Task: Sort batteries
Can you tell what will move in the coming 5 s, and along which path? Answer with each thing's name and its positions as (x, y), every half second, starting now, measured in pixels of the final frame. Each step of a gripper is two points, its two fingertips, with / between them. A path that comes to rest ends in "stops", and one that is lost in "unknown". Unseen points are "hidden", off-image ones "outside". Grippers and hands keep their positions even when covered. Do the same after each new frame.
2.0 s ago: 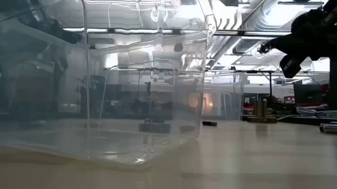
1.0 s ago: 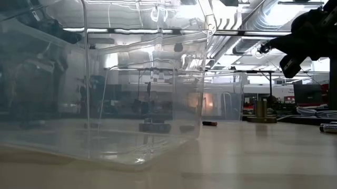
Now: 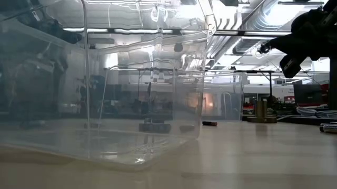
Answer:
robot's right gripper: (271, 44)/(271, 44) (271, 44)/(271, 44) (271, 44)/(271, 44) (262, 32)/(262, 32) outside outside outside outside outside (335, 92)/(335, 92) (218, 32)/(218, 32)

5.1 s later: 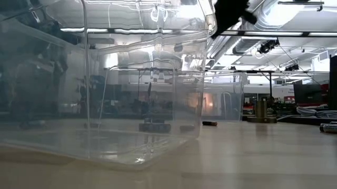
silver and black battery: (334, 129) (334, 129) (334, 129) (334, 129) (334, 129) (333, 129) (332, 130) (296, 95) (231, 94) (227, 116) (229, 119)
silver battery: (330, 127) (330, 127) (330, 127) (330, 127) (330, 127) (327, 127) (325, 127) (313, 126) (300, 125) (290, 124) (283, 124)
silver and black battery: (330, 129) (330, 129) (330, 129) (330, 129) (330, 129) (330, 129) (329, 129) (323, 128) (313, 127) (309, 127) (310, 128)
robot's right gripper: (212, 37)/(212, 37) (211, 67)/(215, 68) (229, 48)/(236, 51) outside (334, 122)/outside (335, 130)/outside (334, 137)/outside (292, 91)/(293, 91) (217, 66)/(221, 67) (239, 61)/(246, 62) (284, 100)/(295, 100)

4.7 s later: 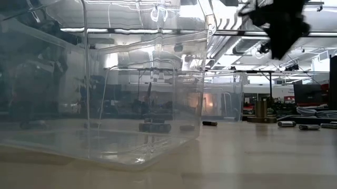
silver battery: (286, 124) (280, 123) (271, 123) (276, 123) (272, 103) (257, 78) (227, 86) (215, 120) stops
silver and black battery: (310, 128) (310, 128) (310, 128) (310, 128) (310, 128) (310, 128) (310, 128) (310, 128) (310, 128) (312, 128) (270, 89)
robot's right gripper: (273, 60)/(280, 60) (274, 111)/(287, 112) (268, 120)/(279, 123) (270, 123)/(282, 126) (283, 125)/(285, 125) (255, 71)/(256, 71) (219, 62)/(225, 66) (282, 45)/(285, 51) (319, 108)/(315, 106) (317, 133)/(308, 128) (266, 80)/(266, 80)

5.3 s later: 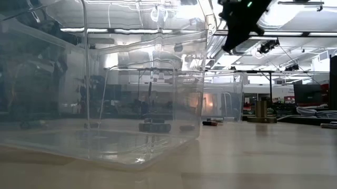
silver and black battery: (227, 50) (217, 117) (215, 120) stops
robot's right gripper: (226, 51)/(227, 51) (221, 57)/(229, 60) outside outside outside outside (255, 64)/(255, 64) (223, 62)/(229, 64) (268, 47)/(281, 55) outside outside

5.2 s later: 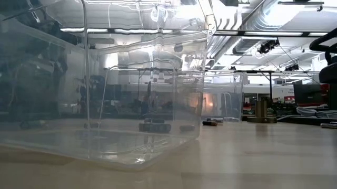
robot's right gripper: outside outside (323, 100)/(324, 100) (235, 50)/(236, 51) (223, 58)/(234, 63) (293, 87)/(309, 83) (305, 120)/(323, 116) (318, 131)/(333, 125) (323, 130)/(335, 127) (303, 120)/(316, 118) (311, 106)/(336, 104)

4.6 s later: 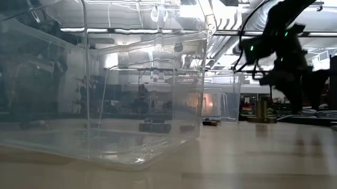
slim silver battery: (335, 128) (335, 128) (334, 128) (320, 117) (272, 70) hidden hidden hidden hidden hidden hidden
robot's right gripper: (300, 111)/(315, 109) (310, 108)/(336, 107) (331, 129)/outside (328, 131)/(330, 131) (270, 65)/(270, 66) (218, 66)/(222, 68) (251, 58)/(263, 59) (310, 99)/(315, 97) (328, 117)/(328, 117) outside (332, 126)/(332, 126)

